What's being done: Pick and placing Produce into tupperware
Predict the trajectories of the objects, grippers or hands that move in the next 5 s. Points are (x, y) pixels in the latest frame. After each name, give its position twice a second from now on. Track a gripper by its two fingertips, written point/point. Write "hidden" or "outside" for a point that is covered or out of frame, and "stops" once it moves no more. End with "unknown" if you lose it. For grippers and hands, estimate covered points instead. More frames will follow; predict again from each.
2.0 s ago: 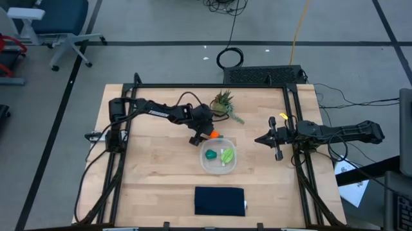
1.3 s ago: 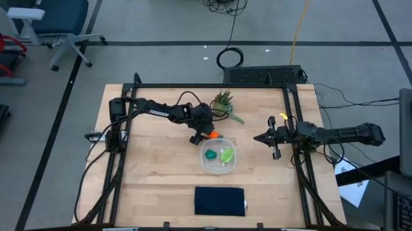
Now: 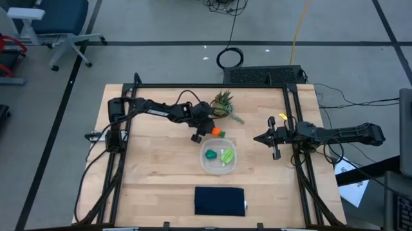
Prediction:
orange toy carrot: (218, 132) (216, 125) (208, 122) (200, 120) (195, 122) (190, 124) (202, 132) (209, 141) (212, 147) (214, 153) (216, 158)
robot's left gripper: (214, 128)/(212, 132) (215, 120)/(213, 125) (205, 118)/(203, 124) (197, 115)/(195, 121) (187, 112)/(185, 118) (185, 118)/(183, 125) (201, 129)/(199, 135) (206, 140)/(206, 146) (208, 150)/(208, 156) (212, 154)/(212, 160) (212, 157)/(212, 163)

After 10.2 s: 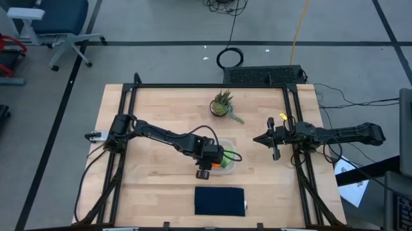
robot's left gripper: (213, 160)/(212, 166) (212, 160)/(211, 165) (212, 161)/(210, 166) (212, 159)/(210, 168) (211, 158)/(208, 166) (210, 156)/(209, 159) (210, 148)/(210, 148) (194, 133)/(194, 133) (194, 134)/(194, 134) (177, 127)/(177, 127) (175, 136)/(175, 136)

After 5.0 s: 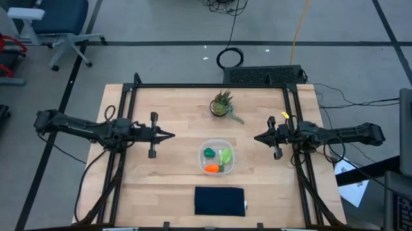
robot's left gripper: (175, 136)/(175, 136) (169, 134)/(169, 134) (168, 135)/(168, 135) (161, 130)/(161, 130) (157, 129)/(157, 129) (158, 130)/(158, 130) (159, 130)/(159, 130) (161, 133)/(161, 133) (161, 133)/(161, 133) (161, 137)/(161, 137) (162, 137)/(162, 137)
robot's right gripper: (255, 137)/(255, 137) (255, 137)/(255, 137) (255, 137)/(255, 137) (255, 137)/(255, 137) (255, 137)/(255, 137) (255, 131)/(255, 131) (254, 134)/(254, 134) (254, 139)/(254, 139) (255, 142)/(255, 142) (258, 145)/(258, 145) (257, 146)/(257, 146)

